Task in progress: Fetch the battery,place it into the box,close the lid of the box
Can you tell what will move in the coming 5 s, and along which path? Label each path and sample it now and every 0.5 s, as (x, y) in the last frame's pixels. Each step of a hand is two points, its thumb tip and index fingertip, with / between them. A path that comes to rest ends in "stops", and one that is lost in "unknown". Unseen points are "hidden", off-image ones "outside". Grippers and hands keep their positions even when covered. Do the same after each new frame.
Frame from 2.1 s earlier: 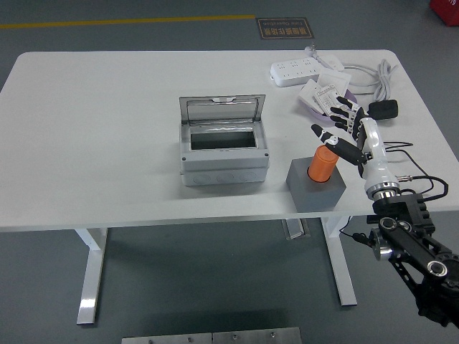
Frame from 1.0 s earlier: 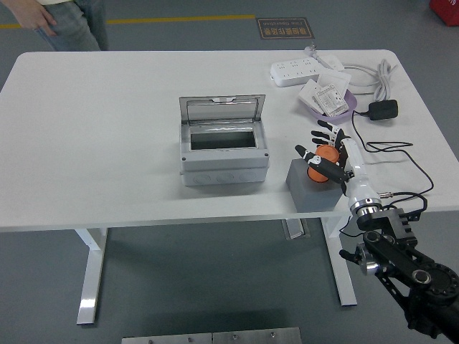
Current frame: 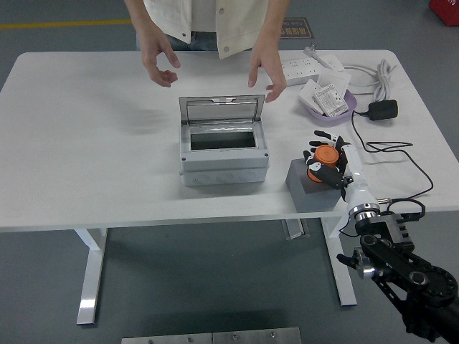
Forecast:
orange cylindrical battery: (323, 164) (323, 164) (319, 165) (323, 153) (311, 136) (282, 133) (254, 126) (236, 125) (227, 127) (228, 121) (228, 119)
white and black robot hand: (306, 153)/(316, 133) (311, 152)/(311, 137) (306, 157)/(304, 144) (311, 142)/(308, 131) (297, 130)/(293, 115) (261, 128)/(256, 114) (233, 131)/(227, 117) (217, 134)/(209, 122) (207, 138)/(200, 127) (208, 132)/(201, 120) (208, 130)/(201, 117)
human hand on the left: (178, 66)/(169, 85) (196, 115)/(179, 136) stops
human hand on the right: (250, 85)/(268, 101) (240, 114)/(265, 131) (240, 113)/(265, 130) stops

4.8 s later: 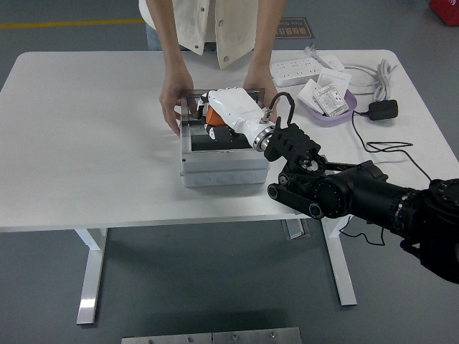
orange cylindrical battery: (227, 118) (229, 122) (218, 135) (212, 143) stops
transparent hinged box lid: (222, 106) (222, 106) (222, 106) (222, 107) (222, 110) (222, 112) (222, 117) (223, 127) (223, 133) stops
white and black robot hand: (207, 128)/(199, 115) (209, 133)/(203, 120) (199, 132)/(198, 108) (191, 123)/(195, 91) (189, 104)/(196, 69) (203, 118)/(209, 87) (197, 135)/(201, 101) (203, 155)/(204, 123) (207, 149)/(212, 127) (210, 152)/(217, 130) (220, 125)/(230, 102)
human hand on the left: (196, 116)/(179, 135) (196, 116)/(179, 135) (196, 116)/(179, 135) (196, 116)/(179, 135) (196, 116)/(179, 135) (196, 116)/(179, 135) (196, 116)/(179, 135) (196, 116)/(179, 134) (131, 42)/(125, 72) outside outside
human hand on the right: (243, 114)/(267, 128) (243, 114)/(267, 128) (243, 114)/(267, 128) (243, 114)/(267, 128) (243, 114)/(266, 130) (243, 114)/(266, 130) (244, 114)/(268, 129) (246, 112)/(270, 127) (245, 110)/(270, 123) (196, 81)/(215, 84) outside

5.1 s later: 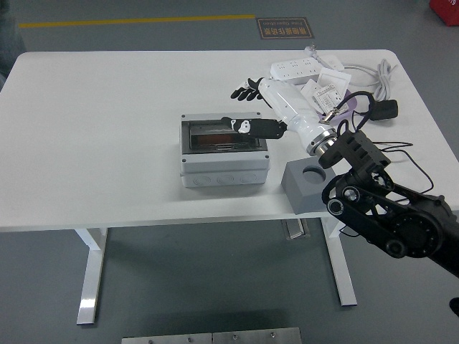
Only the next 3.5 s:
white and black robot hand: (222, 120)/(232, 97) (294, 72)/(299, 59) (341, 69)/(317, 75) (350, 53)/(321, 60) (354, 50)/(325, 57) (362, 47)/(331, 55) (371, 28)/(332, 39) (366, 14)/(335, 29)

